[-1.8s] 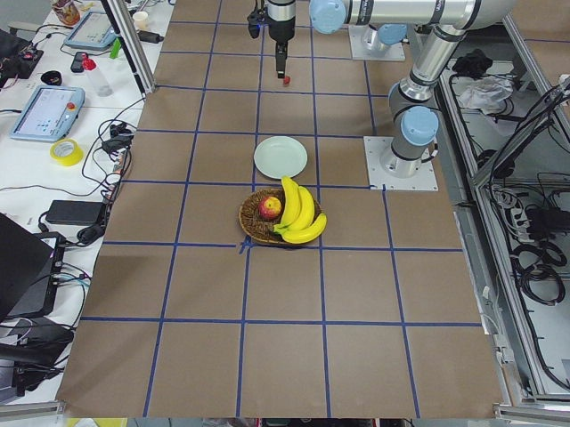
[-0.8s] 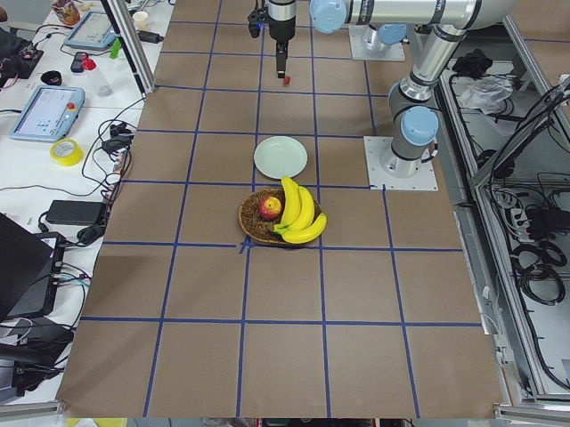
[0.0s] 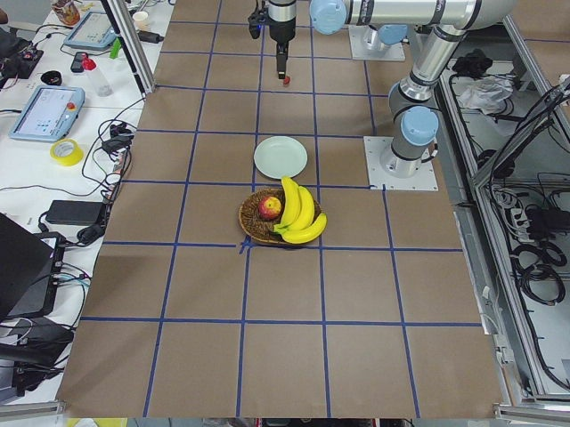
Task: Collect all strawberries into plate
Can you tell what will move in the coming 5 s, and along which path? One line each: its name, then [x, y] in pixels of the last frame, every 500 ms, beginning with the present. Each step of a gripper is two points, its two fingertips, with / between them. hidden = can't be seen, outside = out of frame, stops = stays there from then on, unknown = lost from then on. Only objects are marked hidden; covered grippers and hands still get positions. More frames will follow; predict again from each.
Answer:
red strawberry: [287, 80] [287, 80] [287, 80] [287, 80] [287, 80] [287, 80] [287, 80] [287, 80] hidden hidden [288, 93]
robot's right gripper: outside [273, 8]/outside [277, 57]/[282, 44] [287, 75]/[293, 62] [285, 80]/[292, 67] [283, 84]/[290, 72] [285, 85]/[290, 75] [286, 84]/[290, 77] [285, 83]/[288, 77] [280, 77]/[282, 72] [280, 84]/[283, 80]

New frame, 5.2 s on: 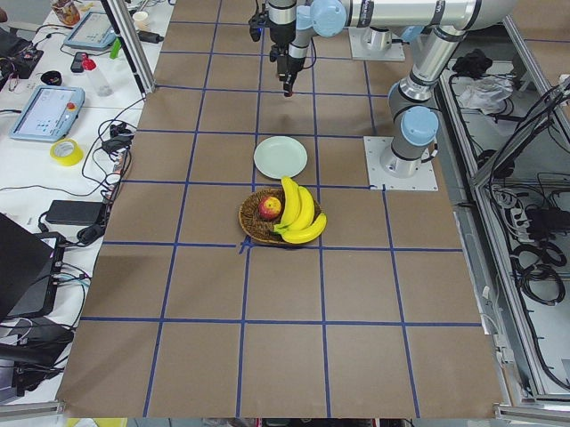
red strawberry: [288, 93] [290, 100] [292, 108] [293, 114] stops
robot's right gripper: [286, 96]/[289, 92] [292, 114]/[294, 109] [291, 113]/[294, 103] [278, 80]/[281, 65] [278, 68]/[280, 53] [280, 74]/[282, 60] [280, 76]/[281, 64] [280, 77]/[281, 69] [279, 75]/[280, 71] [275, 79]/[277, 75] [284, 105]/[286, 101]

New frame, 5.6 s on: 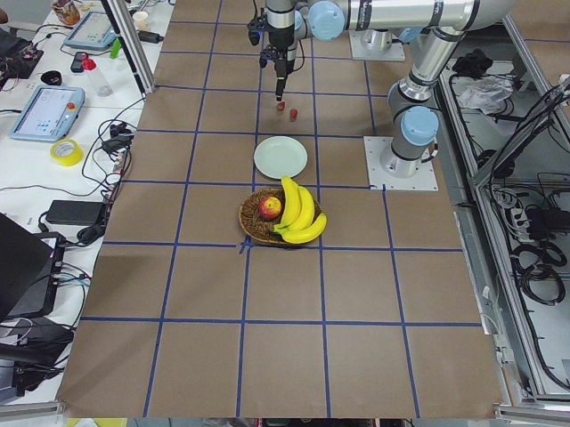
robot's right gripper: [280, 103]/[283, 93] [268, 59]/[270, 46] [265, 33]/[267, 21] [275, 36]/[279, 25] [281, 43]/[283, 33] [282, 42]/[282, 34] [279, 39]/[279, 35] [263, 39]/[264, 35] [276, 83]/[277, 79] [283, 101]/[284, 96] [284, 102]/[285, 98]

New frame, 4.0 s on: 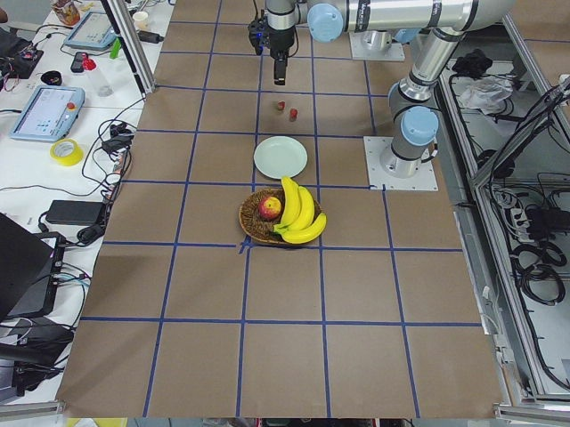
robot's left gripper: [282, 85]/[283, 68] [282, 87]/[283, 69] [282, 87]/[283, 70] [283, 88]/[283, 71] [283, 91]/[284, 74] [284, 94]/[284, 76] [283, 100]/[281, 83] [288, 109]/[286, 93] [293, 117]/[291, 100] [295, 122]/[292, 106] [296, 122]/[293, 109]
robot's right gripper: [276, 81]/[277, 77] [283, 100]/[284, 96] [284, 102]/[285, 98] [282, 103]/[285, 92] [277, 95]/[280, 83] [263, 56]/[265, 43] [245, 5]/outside outside outside stops

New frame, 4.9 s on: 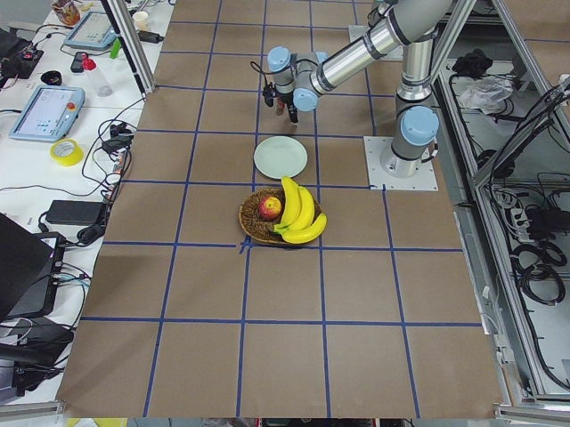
robot's left gripper: [296, 123]/[293, 109] [292, 119]/[291, 112] [280, 119]/[279, 113] [276, 145]/[276, 139] [282, 161]/[281, 155] [277, 161]/[277, 147] [269, 135]/[267, 119] [270, 118]/[263, 102] [274, 112]/[263, 97] [282, 115]/[272, 102] [282, 111]/[278, 105]

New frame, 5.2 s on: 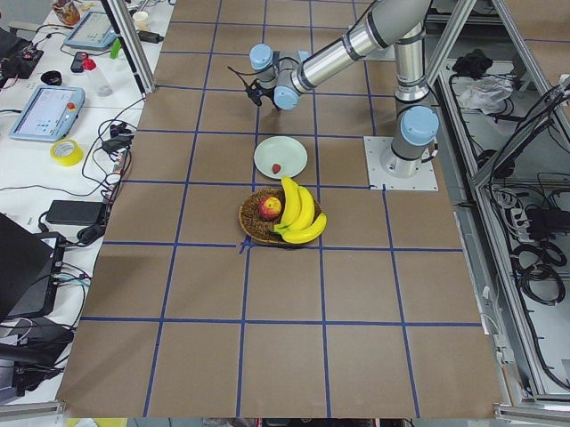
robot's left gripper: [279, 110]/[276, 105] [262, 115]/[259, 110] [267, 140]/[265, 135] [277, 154]/[275, 146] [268, 151]/[263, 134] [259, 119]/[253, 101] [271, 96]/[264, 80] [282, 97]/[271, 84] [285, 104]/[274, 92] [288, 103]/[279, 94] [285, 101]/[280, 96]

